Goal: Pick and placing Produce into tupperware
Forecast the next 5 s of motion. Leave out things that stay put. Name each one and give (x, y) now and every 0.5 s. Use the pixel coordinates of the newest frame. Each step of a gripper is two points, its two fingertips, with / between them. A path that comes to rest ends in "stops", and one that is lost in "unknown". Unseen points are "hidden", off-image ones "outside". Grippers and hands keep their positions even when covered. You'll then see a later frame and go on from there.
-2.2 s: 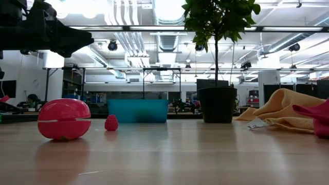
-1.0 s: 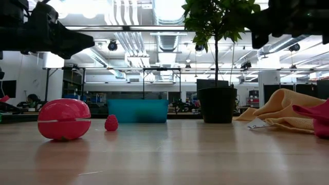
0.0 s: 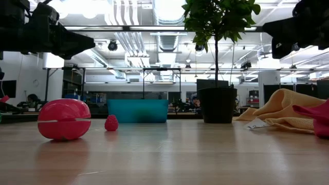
robot's left gripper: (94, 46)/(92, 43) (94, 48)/(93, 45) (96, 52)/(85, 44) (82, 95)/(68, 92) (78, 114)/(66, 114) (77, 123)/(68, 124) (75, 124)/(70, 124) (73, 124)/(71, 124) (84, 112)/(82, 111) (108, 85)/(107, 85) (120, 78)/(121, 78)
robot's right gripper: (262, 28)/(262, 28) (262, 29)/(262, 29) (259, 30)/(259, 30) (257, 24)/(257, 24) stops

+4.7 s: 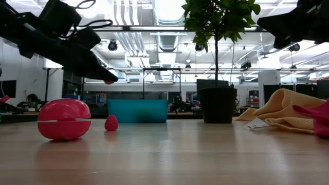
red toy raspberry: (111, 123) (111, 123) (111, 123) (111, 123) (111, 123) (111, 123) (111, 123) (111, 123) (111, 123) (116, 106) (121, 88)
robot's left gripper: (116, 76)/(116, 76) (121, 86)/(122, 86) (124, 91)/(126, 92) (130, 70)/(130, 69) (122, 58)/(110, 51) (115, 97)/(100, 93) (120, 111)/(104, 110) (120, 122)/(105, 122) (117, 124)/(109, 124) (116, 123)/(111, 122) (129, 92)/(126, 92)

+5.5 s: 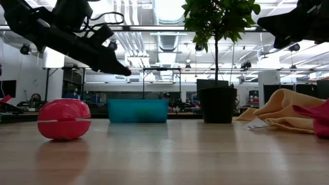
red toy raspberry: (126, 71) (121, 85) (120, 91) (121, 90) hidden hidden hidden hidden hidden hidden hidden
robot's left gripper: (127, 68)/(129, 68) (121, 80)/(123, 82) (120, 88)/(123, 90) (122, 85)/(124, 88) (122, 83)/(127, 88) (132, 41)/(131, 34) (107, 22)/(102, 9) (62, 38)/(60, 28) (42, 59)/(33, 51) (3, 64)/outside outside

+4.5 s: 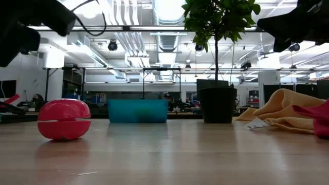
green toy vegetable: (0, 118) (0, 118) (0, 118) (0, 118) (0, 118) (0, 116) (1, 112) (56, 96) (127, 62) (128, 84) (128, 98)
robot's left gripper: (3, 64)/outside outside outside outside outside outside outside (66, 98)/(64, 102) (128, 62)/(134, 62) (131, 78)/(136, 81) (127, 93)/(132, 97)
robot's right gripper: (257, 23)/(257, 23) (257, 27)/(256, 27) (256, 27)/(256, 27) (256, 30)/(256, 30) stops

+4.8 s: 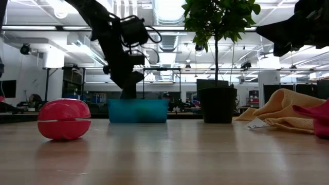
robot's left gripper: (128, 89)/(134, 93) (128, 90)/(133, 96) (133, 68)/(139, 70) outside outside outside outside (104, 41)/(72, 7) (89, 100)/(50, 91) (85, 128)/(45, 134) (88, 133)/(51, 142)

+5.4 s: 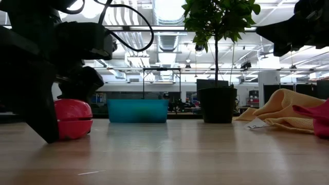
red toy tomato: (67, 119) (69, 116) (105, 90) (130, 73) (132, 79) (126, 97) (121, 107) (118, 114) stops
robot's left gripper: (88, 132)/(60, 139) (86, 128)/(64, 133) (113, 107)/(100, 111) (139, 71)/(138, 73) (131, 79)/(134, 82) (125, 95)/(127, 100) (128, 91)/(130, 95) (127, 43)/(124, 32) (91, 24)/outside (49, 47)/(58, 21) outside/(26, 26)

